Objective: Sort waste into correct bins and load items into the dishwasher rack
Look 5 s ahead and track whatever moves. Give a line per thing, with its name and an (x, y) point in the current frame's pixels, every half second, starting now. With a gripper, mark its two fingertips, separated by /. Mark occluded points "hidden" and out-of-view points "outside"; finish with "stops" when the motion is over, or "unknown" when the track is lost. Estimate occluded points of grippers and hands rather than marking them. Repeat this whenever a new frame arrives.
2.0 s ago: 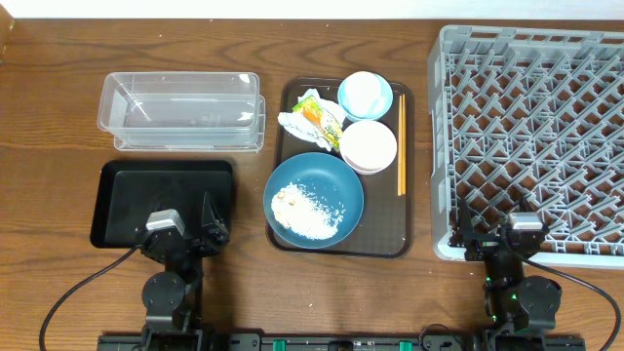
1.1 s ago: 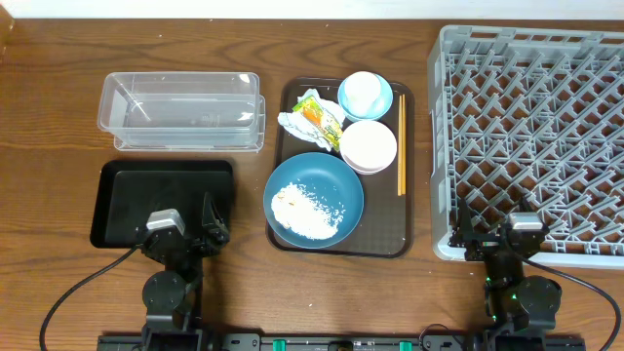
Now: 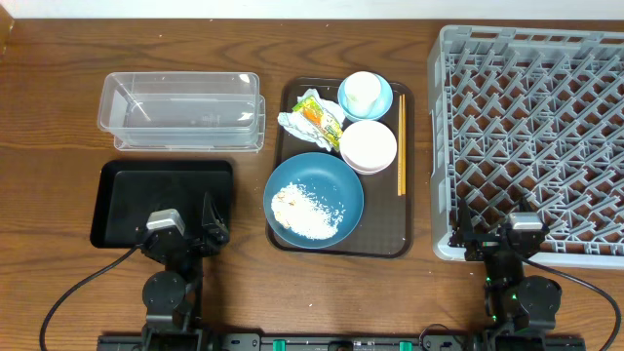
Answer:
robot's left gripper: (161, 204)/(207, 195) (161, 204)/(207, 195) (161, 204)/(207, 195) (161, 204)/(207, 195) (161, 204)/(207, 195) (161, 204)/(207, 195) (216, 204)/(240, 199) (215, 191)/(239, 191) (213, 175)/(255, 163) (269, 193)/(315, 198) (314, 179)/(360, 192)

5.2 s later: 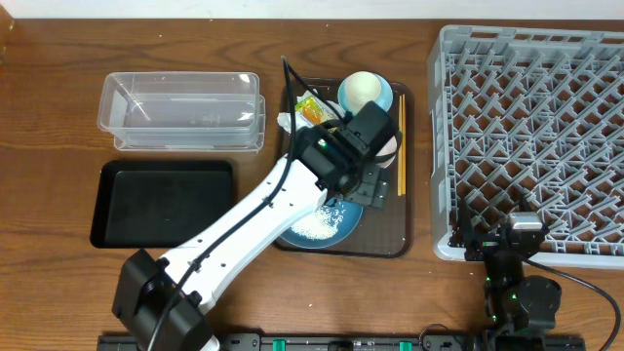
blue plate: (313, 200) (313, 200) (313, 200) (313, 200) (313, 200) (313, 200) (313, 200) (298, 195) (273, 187) (242, 182) (209, 179)
white rice: (304, 212) (304, 212) (304, 212) (304, 212) (304, 212) (304, 212) (304, 212) (290, 207) (267, 198) (241, 196) (214, 199)
robot's left gripper: (331, 178)/(377, 191) (343, 192)/(383, 202) (350, 212)/(381, 221) (350, 214)/(376, 221) (350, 216)/(367, 221) (352, 217)/(368, 221) (353, 222)/(362, 225) (348, 229)/(349, 229) (340, 213)/(341, 213) (290, 169)/(292, 169) (246, 148)/(247, 148)

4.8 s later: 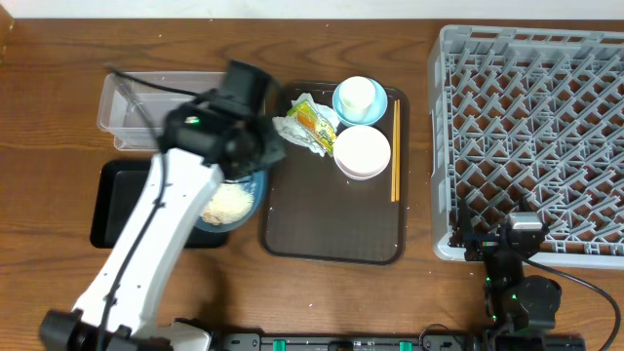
blue plate: (216, 181) (197, 175) (182, 171) (178, 172) (187, 164) (176, 161) (170, 162) (167, 165) (178, 168) (212, 174) (245, 181)
white rice: (223, 201) (201, 196) (184, 190) (175, 199) (181, 202) (177, 205) (175, 208) stops
robot's left gripper: (262, 154)/(263, 154) (232, 142)/(233, 141) (200, 132)/(201, 132) (187, 140)/(188, 139) (194, 133)/(195, 132) (176, 133)/(176, 133) (164, 139)/(164, 139) (164, 139)/(164, 139) (154, 146)/(154, 145) (153, 153)/(153, 152) (202, 165)/(202, 165)

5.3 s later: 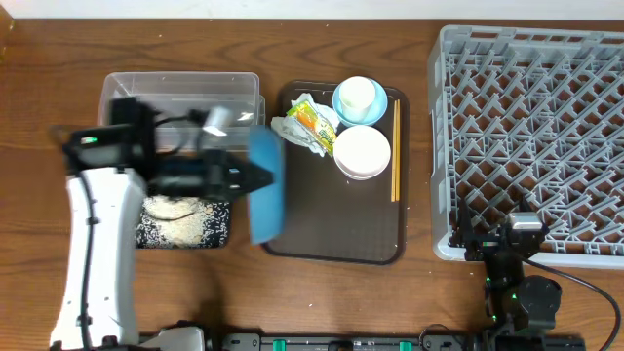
blue plate: (265, 184) (287, 189) (304, 197) (312, 205) (317, 210) stops
robot's left gripper: (275, 178)/(275, 178) (318, 186)/(319, 186) (357, 205)/(358, 205) (357, 218)/(366, 220) (341, 200)/(363, 203) (297, 104)/(330, 97) (288, 117)/(318, 111) (289, 123)/(317, 113) (293, 129)/(313, 120) (298, 126)/(306, 122) (301, 126)/(302, 125)

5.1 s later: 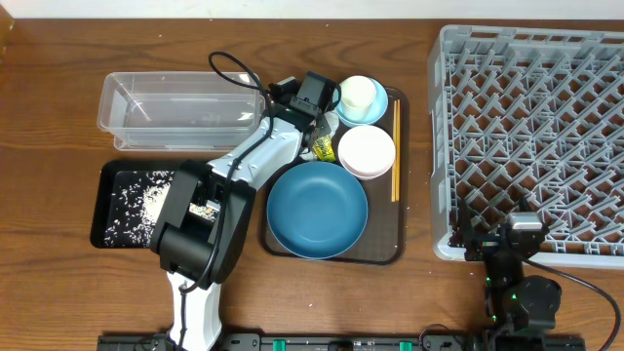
yellow-green snack wrapper: (318, 133) (310, 130) (275, 127) (240, 123) (212, 121) stops
robot's left gripper: (301, 126)/(302, 125) (300, 106)/(301, 106) (250, 84)/(250, 83) (179, 89)/(184, 83) (255, 106)/(266, 101) (299, 145)/(321, 145) (294, 147)/(314, 147) (303, 140)/(304, 140) (292, 103)/(293, 103) (235, 76)/(236, 76) (165, 90)/(194, 73)

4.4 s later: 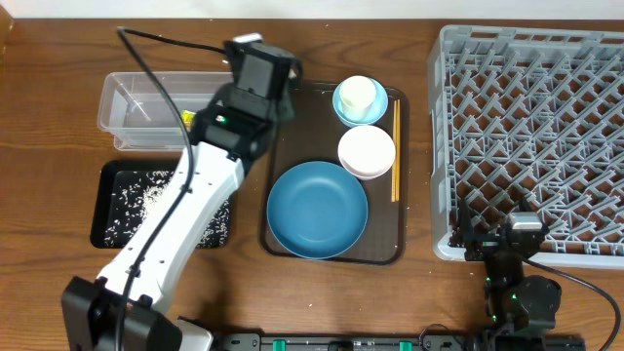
robot's left gripper: (253, 83)/(254, 83) (169, 84)/(193, 69) (177, 92)/(206, 75) (107, 132)/(141, 102) (75, 174)/(106, 130) stops
robot's right gripper: (463, 199)/(517, 198) (463, 199)/(517, 198) (463, 199)/(517, 198) (463, 199)/(517, 198) (463, 199)/(517, 198) (482, 188)/(545, 183) (477, 184)/(542, 161) (405, 130)/(427, 70) (313, 180)/(311, 127) (268, 165)/(313, 141) (258, 229)/(295, 198)

